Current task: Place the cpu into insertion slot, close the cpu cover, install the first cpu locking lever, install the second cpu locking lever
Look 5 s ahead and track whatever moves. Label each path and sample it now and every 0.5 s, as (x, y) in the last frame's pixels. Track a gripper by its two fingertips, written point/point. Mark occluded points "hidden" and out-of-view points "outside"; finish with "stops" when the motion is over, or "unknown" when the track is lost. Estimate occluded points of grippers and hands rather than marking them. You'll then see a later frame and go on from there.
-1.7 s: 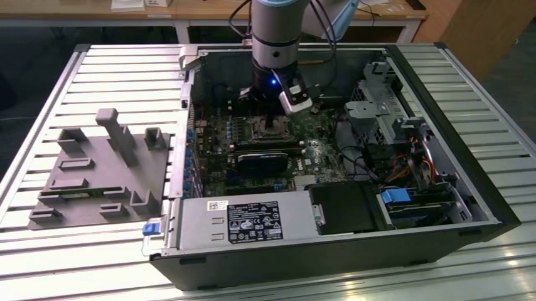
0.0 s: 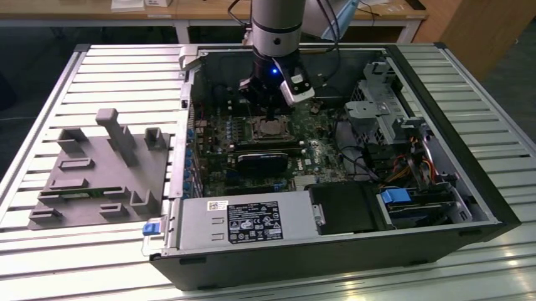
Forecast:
gripper: (271, 118)/(271, 118) (271, 118)/(271, 118) (271, 118)/(271, 118) (271, 117)/(271, 117) (271, 115)/(271, 115) (272, 112)/(271, 112) (269, 112)/(269, 112) (263, 113)/(263, 113) (257, 113)/(257, 113) (253, 113)/(253, 113) (250, 113)/(249, 113)

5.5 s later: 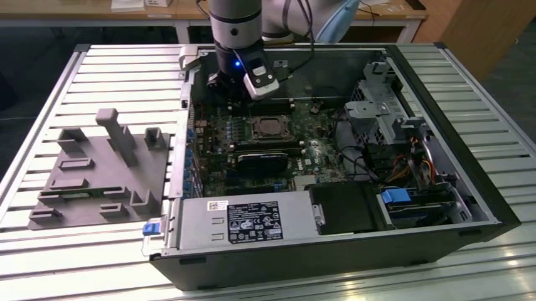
first metal cpu locking lever: (246, 108) (248, 107) (248, 107) (248, 107) (248, 107) (250, 106) (252, 105) (262, 108) stops
gripper: (246, 112)/(246, 112) (245, 109)/(245, 109) (243, 106)/(243, 106) (241, 102)/(241, 102) (241, 99)/(241, 99) (243, 99)/(243, 99) (249, 99)/(249, 99) (256, 99)/(256, 99) (262, 99)/(261, 99) stops

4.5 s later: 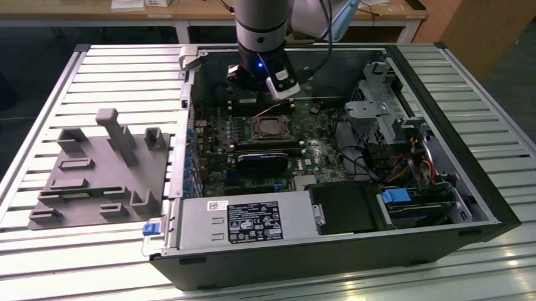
gripper: (262, 99)/(262, 99) (263, 99)/(262, 99) (264, 102)/(264, 102) (266, 104)/(266, 104) (269, 105)/(269, 105) (270, 106)/(270, 106) (270, 103)/(270, 103) (271, 104)/(271, 104) stops

